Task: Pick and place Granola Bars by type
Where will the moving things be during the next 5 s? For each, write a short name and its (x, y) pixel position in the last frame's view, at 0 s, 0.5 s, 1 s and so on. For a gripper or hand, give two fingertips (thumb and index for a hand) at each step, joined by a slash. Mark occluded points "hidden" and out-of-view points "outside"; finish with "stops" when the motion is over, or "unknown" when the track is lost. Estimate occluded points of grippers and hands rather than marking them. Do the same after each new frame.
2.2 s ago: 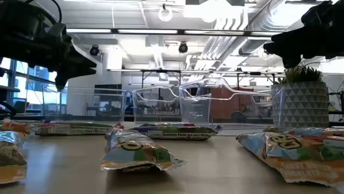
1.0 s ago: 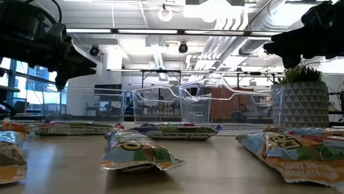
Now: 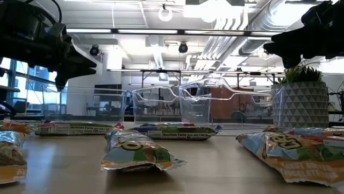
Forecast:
robot's left gripper: (96, 73)/(96, 67) (96, 73)/(96, 67) (96, 73)/(97, 68) (100, 49)/(100, 43) (98, 8)/(96, 1) outside outside outside outside outside outside
robot's right gripper: (271, 39)/(265, 46) (271, 39)/(265, 46) (271, 39)/(265, 46) (271, 40)/(265, 46) (271, 39)/(265, 46) (272, 33)/(265, 38) (268, 21)/(266, 26) outside (220, 14)/(220, 13) (212, 15)/(212, 14) (212, 12)/(211, 12)

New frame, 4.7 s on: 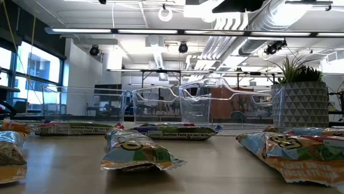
green and red granola bar: (78, 129) (78, 129) (78, 129) (78, 129) (77, 123) (77, 128) (77, 128) (70, 118) (91, 65) (96, 71) (95, 94)
robot's left gripper: outside outside (101, 27)/(87, 17) (83, 102)/(74, 101) (87, 126)/(82, 128) (87, 124)/(82, 128) (92, 132)/(88, 136) (85, 130)/(82, 132) (99, 66)/(95, 68) (108, 50)/(110, 53) (95, 95)/(98, 97)

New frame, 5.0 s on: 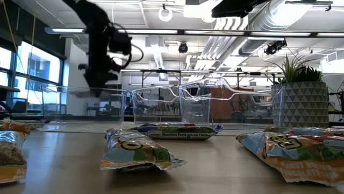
green and red granola bar: (95, 94) (96, 108) (98, 108) (102, 113) (101, 119) stops
robot's left gripper: (95, 95)/(98, 97) (101, 109)/(104, 110) (105, 109)/(107, 110) (106, 115)/(107, 116) (107, 114)/(109, 115) (108, 115)/(109, 116) (103, 104)/(106, 104) (96, 68)/(103, 62) (67, 50)/(72, 45) (37, 63)/(32, 45) outside
robot's right gripper: (210, 13)/(211, 16) (211, 14)/(211, 16) (211, 14)/(211, 16) (209, 9)/(210, 12) (209, 9)/(210, 12) (209, 9)/(210, 12) (210, 11)/(210, 14) (212, 17)/(212, 20) (213, 10)/(211, 15) (193, 7)/(191, 14) (186, 15)/(183, 21)

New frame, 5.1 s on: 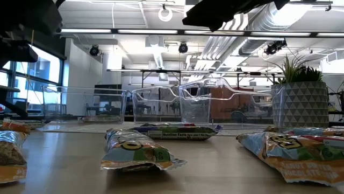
green and red granola bar: (2, 126) (2, 126) (2, 127) (2, 128) (2, 128) (12, 120) (57, 86) (98, 69) (100, 87) (99, 106) (101, 116)
robot's left gripper: outside outside outside (1, 141)/outside outside (1, 138)/outside (72, 92)/(70, 92) (114, 62)/(116, 63) (112, 90)/(114, 90) (106, 108)/(107, 109) (103, 106)/(105, 107)
robot's right gripper: (186, 15)/(183, 21) (185, 13)/(183, 20) (185, 13)/(183, 20) (186, 15)/(183, 21) (186, 15)/(183, 21) (186, 15)/(183, 21) (186, 15)/(183, 21) (187, 18)/(185, 24) (187, 19)/(185, 25) (188, 19)/(185, 25) (185, 29)/(183, 35)

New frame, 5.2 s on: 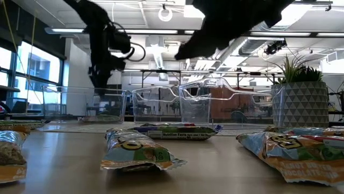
green and red granola bar: (168, 126) (168, 126) (168, 126) (172, 126) (154, 101) (125, 61) (113, 52) (114, 76) (111, 87) (103, 102) (97, 114)
human hand: outside outside outside outside outside (49, 88)/(50, 93) (97, 98)/(98, 102) (118, 102)/(120, 106) outside outside outside
robot's left gripper: (100, 95)/(102, 96) (121, 61)/(125, 57) (122, 60)/(125, 55) (122, 60)/(126, 55) (122, 52)/(125, 46) (106, 12)/(107, 3) (102, 5)/outside (103, 9)/(104, 1) (103, 9)/(104, 1) (100, 12)/(101, 5) (97, 13)/(99, 6)
robot's right gripper: (178, 53)/(175, 57) (168, 100)/(162, 97) (172, 120)/(165, 117) (182, 132)/(175, 128) (169, 121)/(168, 120) (112, 40)/(115, 41) (111, 53)/(115, 54) (114, 77)/(117, 78) (113, 80)/(118, 81) (111, 36)/(117, 37) outside

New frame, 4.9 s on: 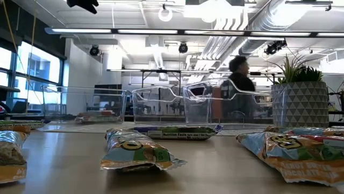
green and purple granola bar: hidden hidden hidden hidden hidden hidden hidden hidden hidden (293, 86) (228, 50)
robot's left gripper: (97, 14)/(98, 7) (97, 12)/(99, 4) (97, 12)/(100, 4) (98, 12)/(100, 4) (101, 10)/(104, 2) stops
robot's right gripper: outside (253, 18)/(254, 23) outside outside outside outside outside outside outside (274, 73)/(274, 75) (224, 74)/(226, 73)

